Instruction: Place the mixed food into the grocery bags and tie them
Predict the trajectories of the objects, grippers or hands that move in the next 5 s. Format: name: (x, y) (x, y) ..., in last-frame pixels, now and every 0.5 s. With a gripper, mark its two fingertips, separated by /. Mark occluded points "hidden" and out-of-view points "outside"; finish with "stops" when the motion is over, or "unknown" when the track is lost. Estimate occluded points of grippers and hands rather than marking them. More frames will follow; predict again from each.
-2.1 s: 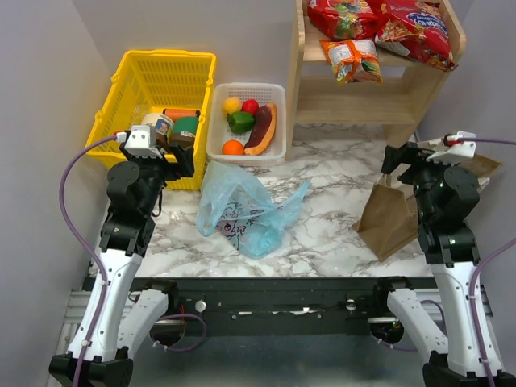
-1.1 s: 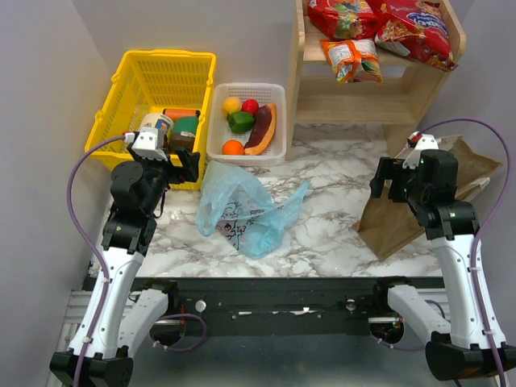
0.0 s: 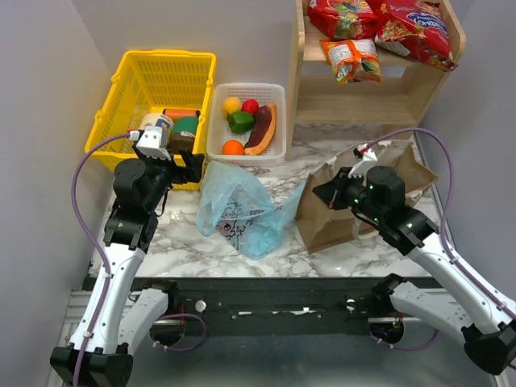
brown jute tote bag: (361, 194) (298, 192) (298, 192) (298, 192) (297, 193) (295, 196) stops
light blue plastic bag: (246, 210) (209, 212) stops
small orange snack packet: (352, 60) (352, 60) (352, 60) (352, 60) (352, 60) (352, 60) (352, 60) (352, 60) (353, 58) (330, 81) (299, 172)
robot's left gripper: (174, 149)/(203, 153) (182, 150)/(210, 155) (206, 161)/(230, 166) (225, 171)/(246, 174) (245, 172)/(255, 175) (251, 168)/(251, 168) stops
robot's right gripper: (315, 188)/(315, 188) (242, 173)/(252, 172) (293, 146)/(323, 138) (338, 166)/(368, 161) (348, 177)/(353, 176) (342, 169)/(367, 162) (337, 80)/(373, 65) (336, 76)/(370, 55) (339, 75)/(359, 61) (339, 92)/(343, 88) (297, 180)/(299, 178)

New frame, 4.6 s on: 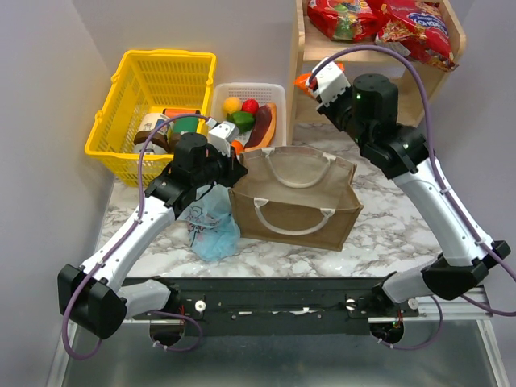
small orange snack packet: (324, 87) (292, 194) (286, 199) stops
large red chip bag with blue logo: (414, 30) (414, 30) (414, 30) (414, 30) (413, 30) (412, 27) (409, 18) (425, 9) (426, 61) (343, 137) (304, 168)
robot's right gripper: (331, 101)/(335, 98) (300, 196)/(302, 194) (297, 208)/(313, 187) (358, 82)/(399, 68) (392, 48)/(433, 26) (389, 51)/(423, 27) (409, 36)/(416, 30) (454, 14)/(454, 14) (473, 57)/(473, 57) (364, 133)/(364, 133) (314, 161)/(314, 161)

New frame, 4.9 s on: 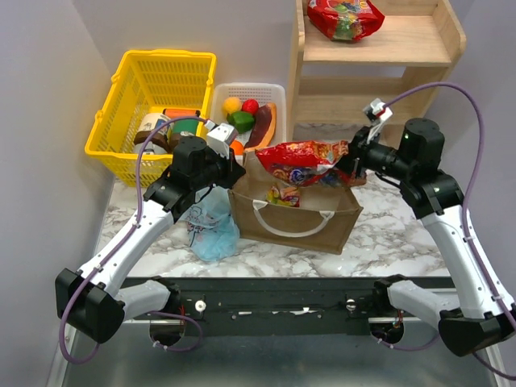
large red chip bag with blue logo: (308, 164) (285, 186) (285, 201) (277, 213) (273, 218) stops
red and green snack bag: (344, 17) (344, 17) (344, 17) (344, 17) (344, 17) (344, 17) (344, 17) (340, 15) (349, 27) (348, 117) (283, 195)
robot's right gripper: (325, 156)/(325, 156) (299, 179)/(299, 179) (288, 208)/(288, 208) (284, 228)/(293, 224) (288, 157)/(313, 141) (338, 52)/(369, 48) (349, 35)/(375, 34) (347, 29)/(356, 27) (352, 34)/(352, 34) (352, 114)/(352, 114) (280, 193)/(280, 193)

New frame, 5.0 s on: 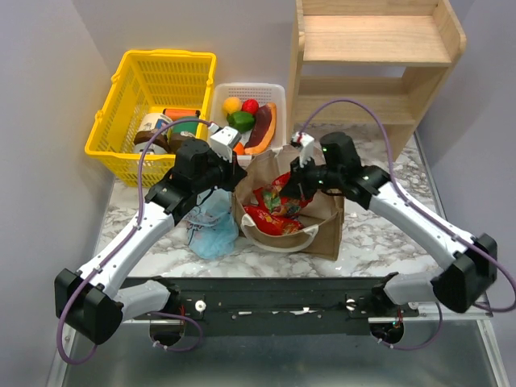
brown jute tote bag: (291, 201) (291, 201) (291, 201) (300, 183) (340, 181) (390, 173) (411, 170) (418, 169) stops
light blue plastic bag: (208, 212) (208, 212) (208, 212) (213, 213) (220, 214) (223, 214) stops
large red chip bag with blue logo: (272, 221) (272, 221) (272, 221) (285, 209) (331, 209) (380, 202) (406, 198) hidden (414, 197) stops
red and green snack bag: (283, 195) (286, 195) (287, 195) (282, 179) (316, 179) (367, 172) (392, 167) hidden (398, 166) stops
robot's left gripper: (246, 172)/(246, 172) (247, 172)/(247, 172) (247, 172)/(247, 172) (247, 166)/(247, 166) (295, 178)/(295, 178) (352, 162)/(352, 162) (375, 154)/(385, 165) (309, 132)/(333, 153) (190, 158)/(220, 163) (185, 193)/(213, 198) (200, 199)/(202, 199)
robot's right gripper: (280, 193)/(280, 193) (274, 204)/(291, 190) (315, 194)/(342, 186) (348, 176)/(348, 176) (393, 171)/(393, 171) (458, 168)/(458, 168) (473, 150)/(486, 156) (400, 109)/(432, 114) (270, 182)/(291, 173) (250, 191)/(269, 191) (253, 192)/(253, 192)

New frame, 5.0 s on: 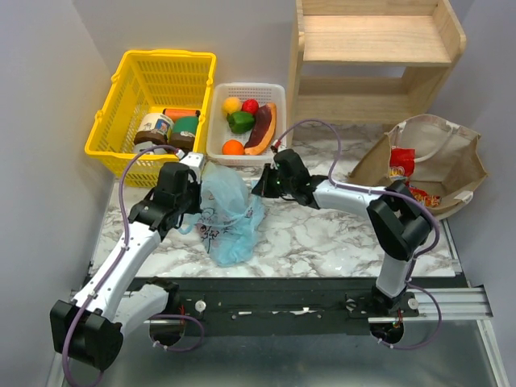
light blue plastic bag: (226, 214) (239, 213) (252, 212) (262, 210) (262, 205) (262, 201) (264, 199) (271, 206) (279, 213) stops
robot's left gripper: (200, 198)/(201, 199) (188, 182)/(188, 182) (219, 190)/(219, 190) (222, 189)/(222, 189) (225, 189)/(225, 189) (226, 192)/(226, 192) (215, 184)/(215, 184) (216, 197)/(216, 197) (221, 167)/(245, 177) (241, 123)/(261, 128) (226, 134)/(247, 139)
robot's right gripper: (253, 191)/(253, 191) (320, 160)/(320, 160) (315, 193)/(333, 190) (245, 209)/(250, 202) (228, 189)/(232, 186) (240, 175)/(244, 172) (259, 226)/(278, 214) (270, 229)/(290, 215) (277, 231)/(298, 216) (279, 227)/(300, 214) (281, 226)/(303, 213)

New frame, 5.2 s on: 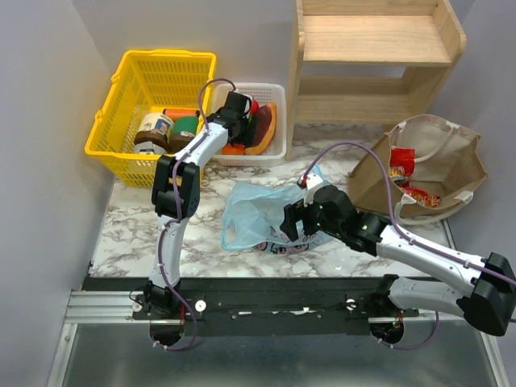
light blue plastic bag: (277, 214) (277, 214) (280, 215) (286, 216) (292, 216) (293, 212) (292, 206) stops
orange fruit: (233, 149) (233, 149) (247, 146) (266, 176) (283, 217) (290, 221) (308, 206) stops
robot's left gripper: (227, 137)/(247, 142) (228, 145)/(245, 149) (239, 115)/(259, 121) (279, 182)/(291, 199) (282, 202)/(295, 216) (281, 195)/(298, 214) (245, 123)/(268, 133) (227, 115)/(248, 117) (229, 121)/(247, 122) (237, 127)/(245, 127) (237, 133)/(245, 133)
robot's right gripper: (281, 226)/(303, 213) (282, 223)/(304, 210) (287, 215)/(311, 203) (300, 198)/(326, 190) (301, 197)/(327, 190) (301, 199)/(327, 192) (299, 203)/(325, 195) (296, 206)/(321, 198) stops

